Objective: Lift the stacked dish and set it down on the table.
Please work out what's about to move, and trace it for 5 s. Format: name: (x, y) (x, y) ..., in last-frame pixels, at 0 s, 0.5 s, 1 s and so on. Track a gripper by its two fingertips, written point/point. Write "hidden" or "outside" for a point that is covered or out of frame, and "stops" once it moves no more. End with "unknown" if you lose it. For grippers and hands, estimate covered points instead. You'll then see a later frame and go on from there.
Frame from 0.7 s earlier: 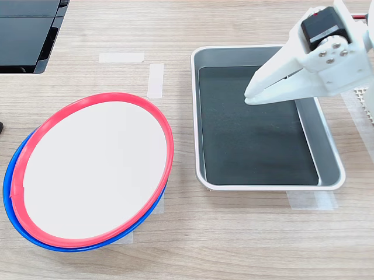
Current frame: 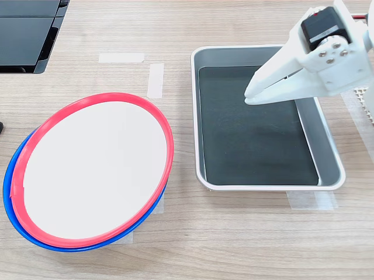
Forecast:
red-rimmed white bowl: (92, 170) (92, 170) (92, 170) (92, 170) (92, 170) (90, 171) (77, 150) (67, 103) (90, 75) (110, 54) (114, 57)
gripper: (231, 87)/(231, 87) (231, 87)/(231, 87) (231, 89)/(231, 89) (202, 78)/(197, 66) (153, 125)/(138, 100) (134, 139)/(124, 121) (129, 143)/(128, 143) (105, 70)/(105, 69) (128, 23)/(128, 23) (143, 45)/(143, 44) (146, 54)/(146, 53)

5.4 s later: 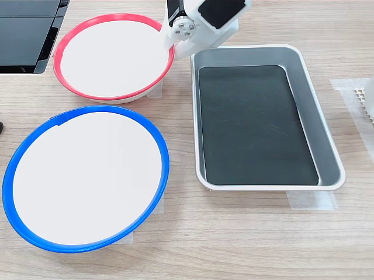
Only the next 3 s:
gripper: (147, 61)/(147, 60) (157, 61)/(156, 51) (191, 36)/(191, 36) (227, 78)/(227, 78) (230, 83)/(230, 83) stops

